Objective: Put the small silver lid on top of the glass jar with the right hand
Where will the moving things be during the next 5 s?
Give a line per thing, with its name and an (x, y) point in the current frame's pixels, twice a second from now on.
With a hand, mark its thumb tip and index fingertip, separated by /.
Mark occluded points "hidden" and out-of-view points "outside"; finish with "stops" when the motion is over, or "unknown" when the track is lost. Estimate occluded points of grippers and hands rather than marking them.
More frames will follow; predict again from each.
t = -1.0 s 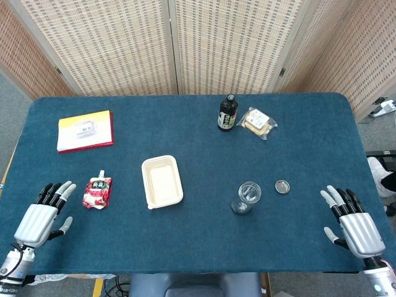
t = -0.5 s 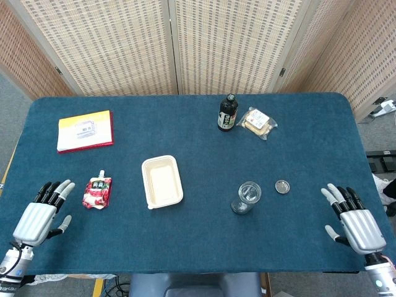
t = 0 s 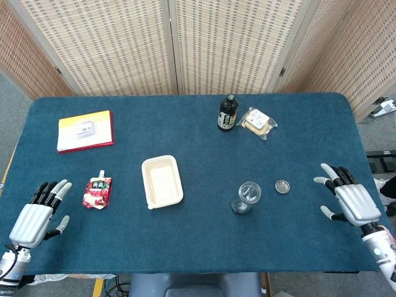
small silver lid: (282, 187) (282, 187) (282, 187) (282, 187) (282, 187) (282, 187) (282, 187) (280, 186) (278, 185) (265, 184) (253, 188)
left robot hand: (67, 217)/(71, 184) (63, 215)/(65, 181) (62, 214)/(63, 180) (59, 213)/(59, 180) (58, 215)/(58, 181) (57, 216)/(57, 182) (55, 216)/(54, 182) (55, 216)/(55, 182) (57, 216)/(58, 183) (57, 217)/(57, 183) (53, 218)/(52, 184)
right robot hand: (322, 207)/(314, 180) (309, 190)/(305, 178) (301, 188)/(299, 181) (294, 188)/(292, 183) (290, 187)/(288, 184) (287, 189)/(285, 186) (284, 189)/(283, 186) (281, 188)/(281, 184) (278, 186)/(278, 182) (266, 185)/(266, 180) (253, 188)/(252, 184)

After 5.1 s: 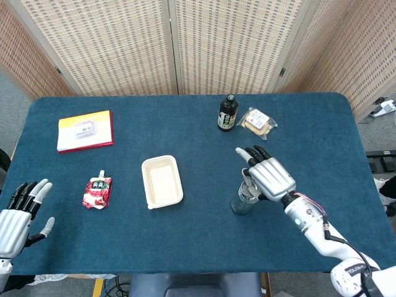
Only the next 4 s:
right robot hand: (251, 189)/(249, 184) (250, 190)/(248, 186) (254, 190)/(249, 183) (253, 191)/(239, 173) (260, 201)/(248, 182) (267, 212)/(256, 192) (271, 215)/(258, 195) (270, 214)/(258, 192) (297, 210)/(288, 180)

